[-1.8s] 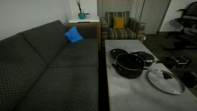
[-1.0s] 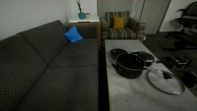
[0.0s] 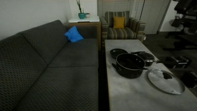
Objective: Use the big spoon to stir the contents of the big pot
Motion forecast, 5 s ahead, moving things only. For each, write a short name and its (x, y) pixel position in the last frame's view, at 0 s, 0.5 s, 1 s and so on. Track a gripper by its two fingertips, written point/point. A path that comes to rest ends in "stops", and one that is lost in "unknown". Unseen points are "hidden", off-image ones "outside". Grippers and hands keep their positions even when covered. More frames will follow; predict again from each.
big black spoon: (135, 65) (135, 65) (135, 65) (135, 65) (135, 65) (135, 65) (135, 65) (135, 65) (134, 65) (135, 63) (140, 62)
gripper: (190, 30)/(175, 26) (186, 23)/(172, 20) (162, 21)/(152, 18) (155, 40)/(148, 41) (150, 52)/(142, 55) (149, 60)/(139, 61) (150, 66)/(140, 67) (148, 68)/(138, 70) (144, 69)/(139, 70) (143, 67)/(140, 68) (153, 60)/(150, 62)

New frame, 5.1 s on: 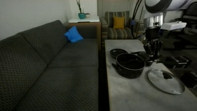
big black spoon: (140, 61) (144, 61) (139, 64) (135, 65) (131, 65) (131, 63) (135, 63) (138, 63) (140, 63) (142, 64) (140, 63)
gripper: (155, 59)/(152, 60) (161, 55)/(159, 57) (151, 60)/(148, 62) (146, 64)/(143, 66) (141, 64)/(139, 66) (143, 59)/(141, 61) (149, 58)/(147, 60) (152, 61)/(150, 62) (154, 62)/(152, 64) (157, 62)/(155, 64) (153, 64)/(150, 66)

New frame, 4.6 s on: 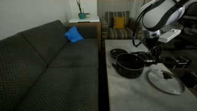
big black spoon: (143, 64) (139, 63) (136, 62) (134, 60) (137, 60) (141, 62) (143, 64) (140, 64) (135, 64) (134, 64) (134, 64)
gripper: (158, 62)/(155, 64) (151, 65)/(149, 66) (146, 62)/(144, 63) (145, 57)/(143, 58) (149, 56)/(146, 57) (155, 60)/(153, 61) (158, 63)/(156, 64) (152, 64)/(150, 65) (146, 64)/(144, 66) (144, 65)/(142, 66) (143, 64)/(141, 66)

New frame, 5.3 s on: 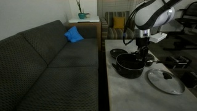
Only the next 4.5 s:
big black spoon: (133, 64) (137, 64) (139, 64) (136, 64) (135, 63) (135, 63) (135, 64) (135, 66) stops
gripper: (143, 62)/(141, 63) (148, 61)/(146, 63) (152, 63)/(150, 65) (147, 64)/(145, 65) (143, 64)/(140, 64) (144, 63)/(141, 62) (147, 64)/(143, 63) (150, 63)/(140, 61) (152, 50)/(141, 49) (156, 38)/(144, 38)

